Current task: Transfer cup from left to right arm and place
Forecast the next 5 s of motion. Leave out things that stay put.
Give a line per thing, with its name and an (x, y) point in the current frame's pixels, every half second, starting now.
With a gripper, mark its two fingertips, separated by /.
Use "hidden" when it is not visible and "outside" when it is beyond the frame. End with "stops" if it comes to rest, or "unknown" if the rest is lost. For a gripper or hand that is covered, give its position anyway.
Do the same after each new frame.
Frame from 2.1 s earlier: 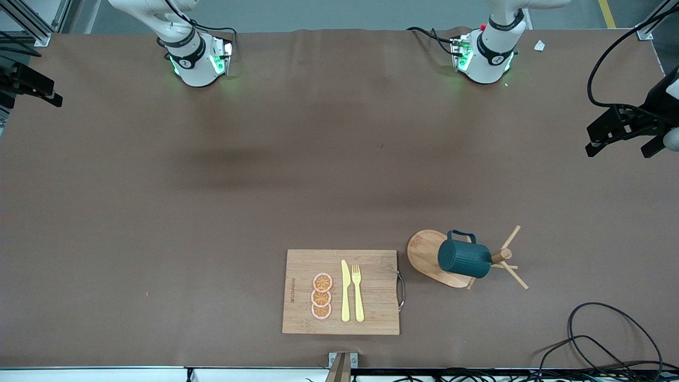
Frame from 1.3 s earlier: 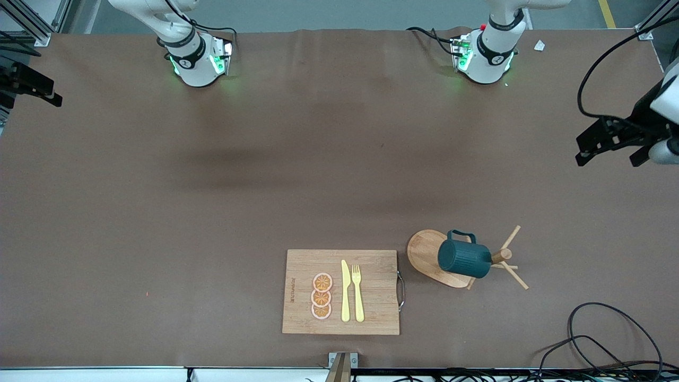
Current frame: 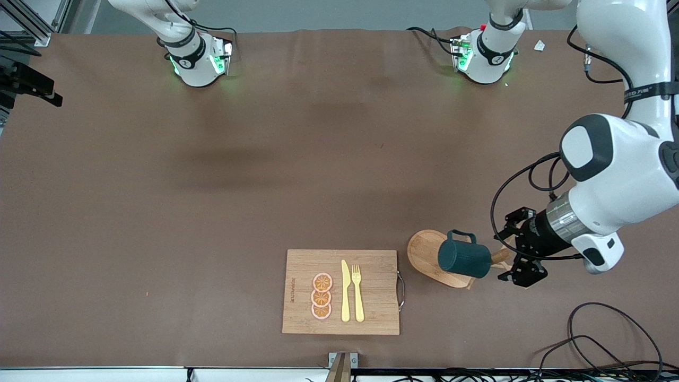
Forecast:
dark teal mug: (464, 256) (464, 256) (464, 256) (462, 255) (441, 249) (394, 225) (350, 206) (307, 187) (294, 178) (295, 174) (298, 169)
robot's left gripper: (503, 278)/(498, 240) (479, 279)/(474, 243) (462, 276)/(458, 240) (459, 275)/(456, 244) (443, 270)/(439, 237) (381, 237)/(390, 209) (330, 209)/(355, 195) (289, 188)/(318, 183) (276, 177)/(304, 177) (285, 180)/(310, 179) (287, 173)/(310, 174)
robot's right gripper: (15, 104)/(60, 102) (15, 104)/(60, 102) (15, 104)/(60, 102) (15, 104)/(60, 102) (15, 104)/(60, 102) (15, 104)/(60, 102) (15, 104)/(60, 102) (8, 107)/(52, 107) (20, 133)/(62, 133) (28, 154)/(66, 157) (30, 160)/(67, 166)

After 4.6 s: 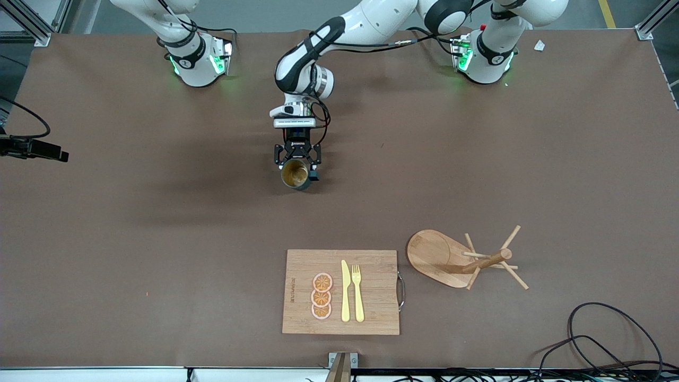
robot's left gripper: (286, 178)/(310, 178) (286, 172)/(310, 172) (284, 166)/(309, 167) (286, 159)/(312, 155) (282, 149)/(307, 138) (301, 158)/(332, 146) (361, 176)/(399, 168) (431, 181)/(473, 177) (522, 167)/(570, 170) (576, 144)/(624, 147) (581, 121)/(628, 120)
robot's right gripper: (28, 155)/(66, 158) (35, 162)/(71, 171) (63, 168)/(96, 182) (88, 170)/(117, 189) (120, 169)/(146, 191) (172, 160)/(193, 183) (230, 147)/(246, 171) (274, 140)/(286, 164) (286, 143)/(295, 163) (290, 150)/(293, 156) (287, 155)/(288, 156)

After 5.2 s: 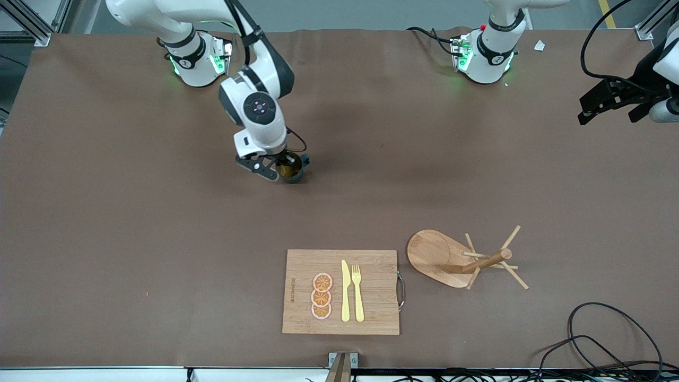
dark teal mug: (291, 168) (250, 184) (208, 191) (174, 197) (163, 200) (150, 203) stops
robot's left gripper: (582, 121)/(629, 119) (575, 124)/(623, 122) (575, 127)/(622, 126) (577, 133)/(624, 131) stops
robot's right gripper: (277, 162)/(279, 163) (237, 185)/(239, 184) (196, 200)/(197, 198) (167, 207)/(168, 206) (163, 210)/(162, 209) (151, 213)/(151, 212) (153, 218)/(150, 208) (144, 221)/(144, 191) (114, 218)/(129, 188) (87, 206)/(116, 183) (79, 181)/(117, 175)

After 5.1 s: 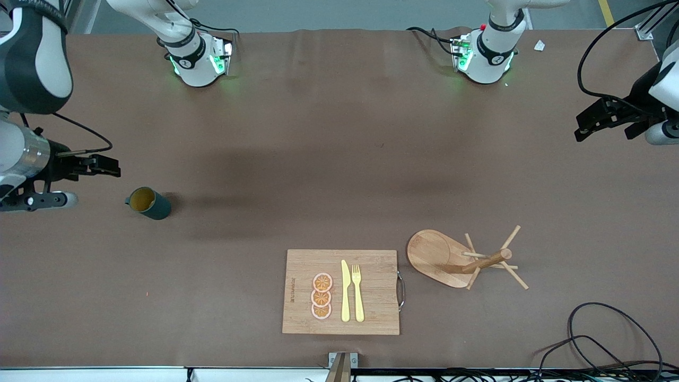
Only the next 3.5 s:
robot's right gripper: (79, 178)/(118, 173) (45, 154)/(89, 155) (32, 152)/(76, 155) (24, 147)/(65, 151) (27, 133)/(71, 135) (15, 116)/(59, 119) (11, 109)/(55, 111) (10, 109)/(55, 111)

